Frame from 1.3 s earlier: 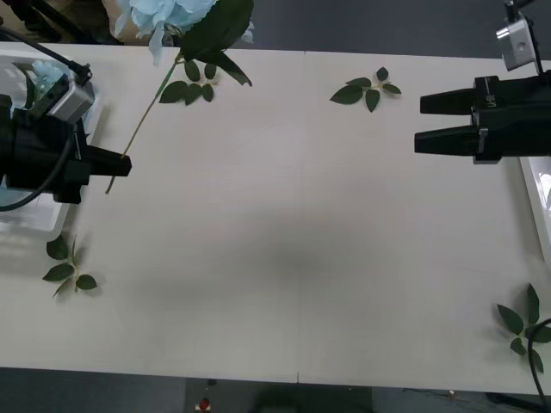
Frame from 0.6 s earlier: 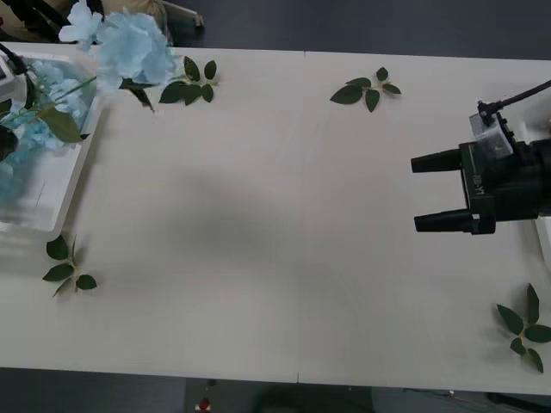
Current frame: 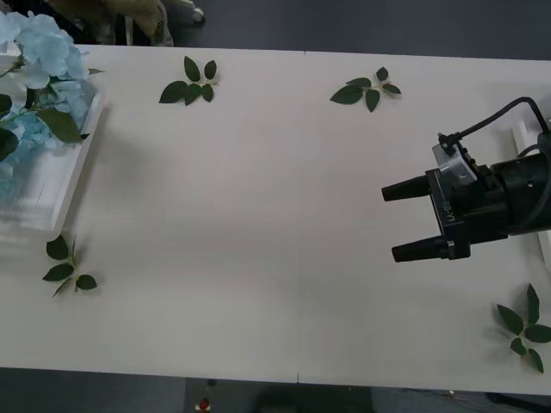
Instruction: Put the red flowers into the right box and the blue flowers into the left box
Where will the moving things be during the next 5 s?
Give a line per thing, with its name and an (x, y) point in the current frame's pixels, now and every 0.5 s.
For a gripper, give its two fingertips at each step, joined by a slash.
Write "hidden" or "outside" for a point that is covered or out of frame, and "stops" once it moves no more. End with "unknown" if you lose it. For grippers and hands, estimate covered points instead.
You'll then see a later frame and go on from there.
blue flower with leafy stem: (36, 76) (33, 94) (29, 112) (30, 130) (34, 149) (36, 157) stops
robot's left gripper: outside outside outside outside outside (32, 135)/(13, 111) (157, 130)/(137, 114) (225, 186)/(213, 171) (221, 193)/(218, 172) (243, 231)/(249, 205) (239, 235)/(248, 208)

